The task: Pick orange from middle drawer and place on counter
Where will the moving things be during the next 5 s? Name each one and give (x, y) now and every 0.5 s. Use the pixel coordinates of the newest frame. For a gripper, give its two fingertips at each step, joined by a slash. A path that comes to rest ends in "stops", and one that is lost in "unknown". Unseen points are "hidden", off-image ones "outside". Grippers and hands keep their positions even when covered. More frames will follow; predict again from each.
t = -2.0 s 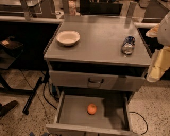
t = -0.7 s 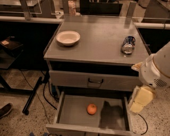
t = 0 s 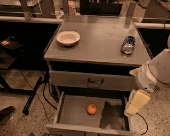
robot gripper: (127, 114)/(130, 72) (119, 116)/(124, 81) (114, 116)/(120, 85) (110, 122)/(116, 94) (107, 124)/(113, 98) (105, 125)/(112, 100) (102, 126)/(109, 102) (99, 125)/(106, 102) (94, 123)/(103, 102) (90, 122)/(100, 103) (87, 120)/(98, 102)

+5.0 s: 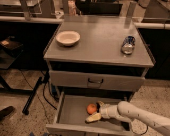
orange: (92, 109) (92, 109) (91, 109) (91, 109) (91, 110) (91, 110) (91, 110) (93, 109) (95, 106) (96, 104) (99, 99)
robot gripper: (87, 120)/(98, 102) (85, 118)/(96, 101) (83, 116)/(93, 102) (84, 115)/(92, 103) (84, 113)/(91, 104) (85, 113)/(91, 104) (86, 113)/(91, 105) (87, 111)/(93, 103) (88, 109)/(94, 100) (89, 108)/(95, 98) (91, 103)/(98, 92)

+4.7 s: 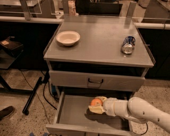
orange: (96, 104) (100, 97) (102, 91) (104, 85) (108, 65) (107, 57) (101, 50) (93, 46) (86, 45) (85, 46) (84, 46)
robot gripper: (89, 107)/(96, 98) (92, 101)/(99, 90) (93, 95)/(101, 83) (94, 89)/(102, 77) (98, 70)/(107, 57) (98, 62)/(106, 49) (92, 55)/(100, 43) (85, 50)/(92, 39) (79, 50)/(85, 39) (78, 50)/(84, 39) (77, 50)/(83, 40)

